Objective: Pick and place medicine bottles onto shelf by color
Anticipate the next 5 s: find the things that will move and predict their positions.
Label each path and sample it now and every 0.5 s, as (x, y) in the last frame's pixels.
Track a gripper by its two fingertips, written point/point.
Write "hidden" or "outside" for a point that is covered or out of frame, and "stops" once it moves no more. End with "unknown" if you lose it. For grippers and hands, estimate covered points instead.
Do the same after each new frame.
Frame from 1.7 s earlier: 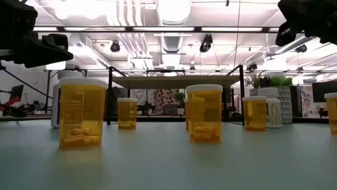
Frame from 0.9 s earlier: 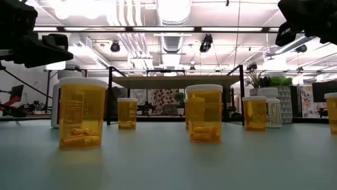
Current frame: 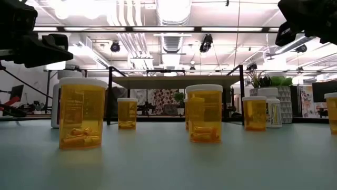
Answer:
robot's left gripper: (71, 63)/(71, 63) (71, 63)/(71, 63) (73, 45)/(73, 45) outside outside outside outside outside (77, 44)/(77, 44) (67, 59)/(82, 58) (65, 76)/(86, 74)
robot's right gripper: (271, 16)/(270, 16) (271, 16)/(270, 16) (271, 16)/(271, 16) (271, 16)/(270, 16) (268, 18)/(268, 18) (266, 6)/(266, 6) (267, 2)/(267, 2) (267, 1)/(267, 2) (265, 5)/(265, 6) (264, 9)/(264, 9) (264, 10)/(264, 10)

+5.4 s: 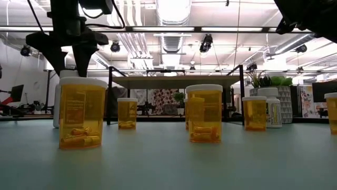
white bottle with red label: (69, 100) (98, 76) (128, 53) (157, 29) (150, 43) (145, 49) (138, 55) (134, 58) stops
robot's left gripper: (66, 78)/(82, 76) (76, 68)/(88, 64) (117, 23)/(126, 12) (148, 14)/(155, 5) (144, 29)/(149, 25) (142, 35)/(146, 31) (133, 41)/(137, 38) (131, 45)/(135, 42) (130, 45)/(136, 41) (127, 35)/(132, 30) (134, 27)/(135, 24)

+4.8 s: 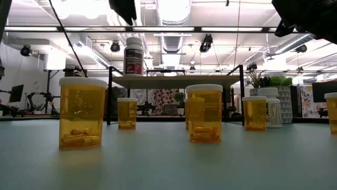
robot's left gripper: (131, 25)/(134, 20) (133, 34)/(133, 34) (131, 39)/(131, 39) (133, 35)/(133, 35) outside outside outside outside outside outside outside
robot's right gripper: (263, 14)/(263, 14) (263, 15)/(263, 15) (263, 15)/(263, 15) (263, 15)/(263, 15) (259, 25)/(259, 25) (260, 17)/(260, 17) outside (221, 16)/(221, 16) (208, 12)/(207, 12) (203, 31)/(203, 31) (199, 53)/(198, 54)

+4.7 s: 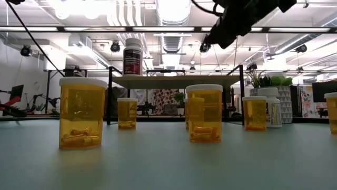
amber pill bottle with white cap: (195, 114) (195, 114) (195, 114) (195, 114) (195, 114) (197, 92) (188, 52) (167, 32) (161, 50) (159, 60) (159, 63)
robot's left gripper: outside outside (113, 6)/(113, 6) (113, 6)/(113, 6) (113, 6)/(113, 6) (112, 13)/(112, 13) outside outside stops
robot's right gripper: (205, 43)/(205, 43) (195, 62)/(194, 64) (196, 88)/(192, 88) (197, 104)/(193, 100) (195, 106)/(192, 103) (198, 87)/(196, 89) (188, 35)/(187, 43) (167, 24)/(169, 29) (160, 43)/(162, 46) (158, 54)/(161, 56) (159, 56)/(162, 58)

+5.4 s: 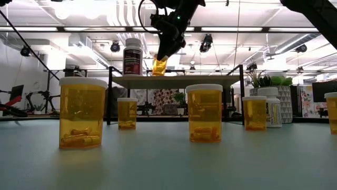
robot's right gripper: (159, 60)/(163, 61) (156, 57)/(161, 59) (162, 43)/(165, 45) (160, 55)/(160, 55) (158, 63)/(158, 63) (158, 63)/(158, 63) (161, 52)/(161, 52) (160, 43)/(160, 43) (145, 56)/(145, 56) (137, 68)/(138, 69) (128, 80)/(136, 82)

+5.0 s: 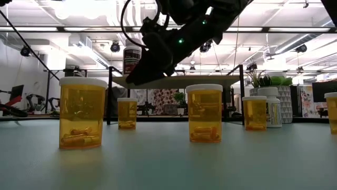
amber pill bottle with white cap: (127, 114) (127, 114) (127, 114) (129, 104) (149, 50) (170, 32) (179, 52) (176, 64) (174, 69) stops
robot's right gripper: (128, 80)/(136, 82) (124, 105)/(134, 103) (123, 102)/(130, 101) (126, 95)/(132, 95) (148, 33)/(150, 40) (169, 24)/(172, 29) (178, 46)/(182, 48) (172, 59)/(175, 59) (170, 62)/(173, 63) (170, 63)/(175, 65) (172, 58)/(177, 60)

